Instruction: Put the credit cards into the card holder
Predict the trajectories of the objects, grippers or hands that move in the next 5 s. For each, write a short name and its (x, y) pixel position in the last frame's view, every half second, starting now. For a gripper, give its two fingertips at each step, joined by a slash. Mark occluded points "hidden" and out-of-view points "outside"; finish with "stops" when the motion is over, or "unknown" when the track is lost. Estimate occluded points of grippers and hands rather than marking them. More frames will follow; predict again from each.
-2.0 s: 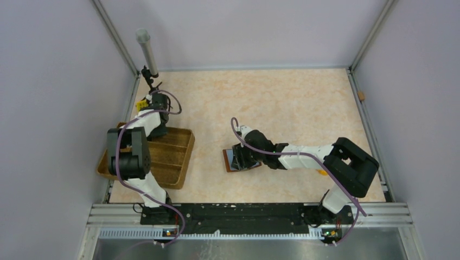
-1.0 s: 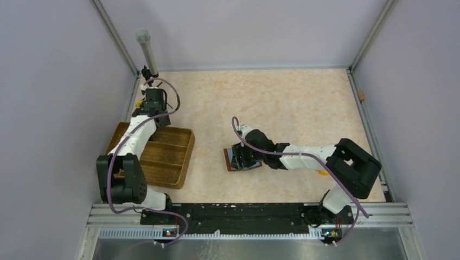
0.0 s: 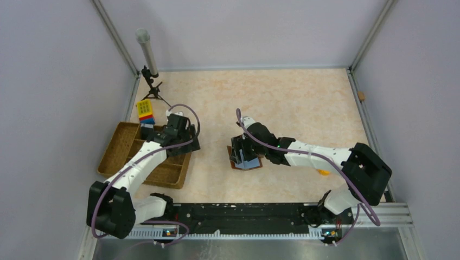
woven divided tray: (147, 155) (156, 155) (165, 154) (172, 152) (178, 150) (180, 145) (182, 139) (194, 133) stops
black credit card: (147, 132) (152, 133) hidden hidden hidden hidden (161, 132) (171, 135) hidden (173, 135) (173, 135)
black credit card: (147, 131) (152, 132) hidden hidden hidden hidden (160, 132) (170, 134) hidden (172, 135) (172, 135)
robot's left gripper: (182, 152)/(198, 147) (194, 157)/(209, 152) (213, 135)/(227, 129) (195, 117)/(213, 110) (154, 148)/(171, 136) (169, 162)/(183, 149) (196, 163)/(209, 151) (217, 145)/(230, 135) (182, 125)/(201, 119) (154, 139)/(172, 132) (157, 139)/(173, 132)
robot's right gripper: (231, 157)/(242, 152) (236, 152)/(250, 147) (240, 155)/(253, 151) (235, 146)/(249, 141) (210, 164)/(221, 161) (204, 157)/(215, 155) (215, 130)/(225, 129) (215, 121)/(225, 118) (218, 116)/(230, 111) (227, 116)/(240, 110) (230, 126)/(241, 118)

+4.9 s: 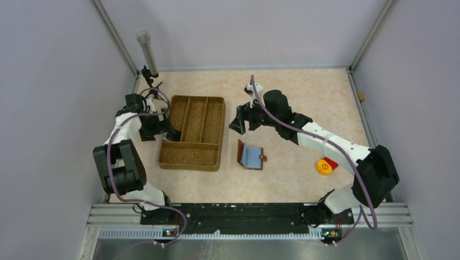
robot's left gripper: (157, 139)/(174, 132) (155, 139)/(170, 133) (154, 137)/(165, 132) (158, 132)/(162, 131) (154, 135)/(167, 130) (156, 138)/(166, 135) (154, 136)/(163, 134) (154, 134)/(158, 132) (151, 137)/(167, 131) (159, 140)/(172, 136) (167, 142)/(180, 139)

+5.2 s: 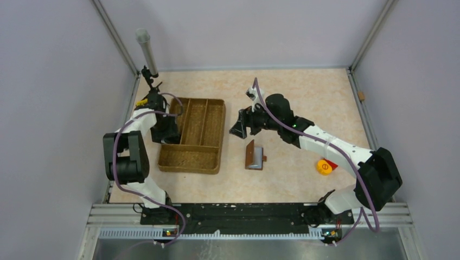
black credit card: (173, 138) (171, 138) (169, 138) (168, 138) (168, 138) (169, 137) (186, 129) (211, 135) (228, 140) (243, 136) (271, 143)
robot's left gripper: (163, 143)/(176, 140) (158, 142)/(171, 139) (156, 142)/(167, 139) (156, 140)/(163, 138) (157, 138)/(160, 137) (161, 135)/(161, 135) (177, 126)/(177, 126) (219, 138)/(219, 138) (227, 146)/(227, 146) (230, 143)/(240, 147) (238, 154)/(253, 152)
robot's right gripper: (230, 131)/(241, 124) (230, 131)/(241, 124) (230, 131)/(240, 124) (229, 132)/(240, 126) (229, 132)/(240, 126) (229, 133)/(239, 126) (230, 136)/(240, 129) (235, 144)/(240, 137) (232, 151)/(232, 149) (247, 140)/(247, 140) (274, 153)/(274, 153)

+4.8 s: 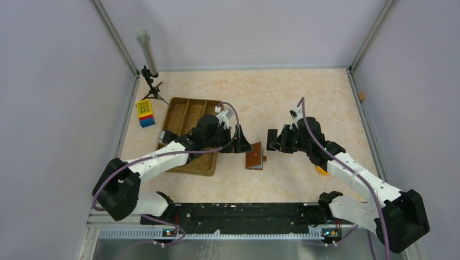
brown card holder with blue sleeves: (254, 156) (254, 156) (254, 156) (251, 156) (246, 156) (239, 156) (232, 155) (250, 155) (258, 156) stops
black credit card: (272, 139) (269, 152) (265, 155) (257, 153) (250, 151) (249, 149) (247, 148) (268, 149) (277, 155) (271, 155) (267, 154)
robot's left gripper: (238, 148)/(252, 148) (240, 159)/(254, 156) (242, 161)/(256, 158) (243, 162)/(257, 160) (236, 159)/(249, 158) (232, 158)/(235, 158) (231, 159)/(231, 159) (251, 157)/(251, 157) (244, 159)/(244, 159) (242, 162)/(242, 162) (241, 164)/(241, 164)
robot's right gripper: (271, 145)/(271, 145) (270, 159)/(270, 159) (265, 161)/(265, 161) (255, 160)/(255, 160) (246, 158)/(246, 158) (239, 159)/(239, 159) (244, 154)/(244, 154) (273, 148)/(274, 148) (276, 160)/(276, 160) (271, 161)/(271, 161) (265, 160)/(265, 160)

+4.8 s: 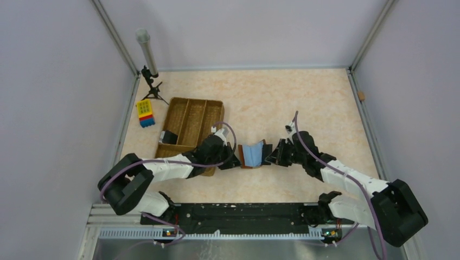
brown card holder with blue sleeves: (253, 155) (258, 154) (257, 157) (251, 158) (248, 159) (244, 158) (246, 161) stops
black credit card: (267, 154) (267, 154) (260, 154) (251, 154) (246, 155) (244, 157) (249, 160) (253, 164) stops
robot's left gripper: (242, 164)/(242, 164) (238, 163)/(248, 161) (240, 157)/(253, 156) (241, 154)/(254, 152) (233, 155)/(244, 153) (232, 158)/(233, 158) (234, 162)/(234, 162) stops
robot's right gripper: (266, 159)/(266, 159) (263, 160)/(263, 160) (254, 163)/(255, 163) (250, 161)/(250, 161) (246, 160)/(246, 160) (243, 162)/(244, 162) (254, 163)/(254, 163) (253, 168)/(253, 168) (251, 170)/(251, 170) stops

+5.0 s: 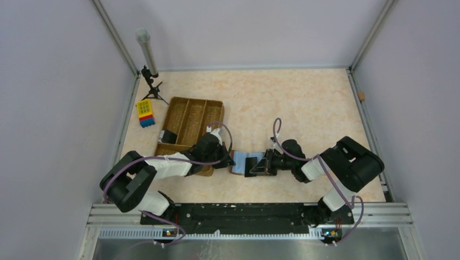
brown card holder with blue sleeves: (247, 163) (247, 163) (247, 164) (247, 164) (247, 164) (247, 164) (246, 164) (244, 164) (242, 163) (240, 163) (238, 162)
black credit card: (251, 167) (249, 162) (249, 162) (247, 163) (247, 163) (246, 163) (242, 163) (238, 162) (235, 161) stops
robot's left gripper: (234, 163)/(234, 163) (234, 163)/(234, 163) (234, 164)/(234, 164) (234, 164)/(236, 164) (235, 164)/(235, 164) (235, 165)/(235, 165) (234, 165)/(237, 165) (235, 165)/(239, 165) (234, 165)/(241, 164) (225, 156)/(240, 156) (185, 139)/(203, 134)
robot's right gripper: (250, 171)/(250, 171) (249, 166)/(249, 166) (247, 167)/(247, 167) (245, 168)/(245, 168) (246, 165)/(249, 166) (248, 163)/(251, 163) (244, 164)/(246, 165) (240, 162)/(243, 163) (240, 160)/(242, 161) (249, 153)/(256, 154) (249, 152)/(261, 150)

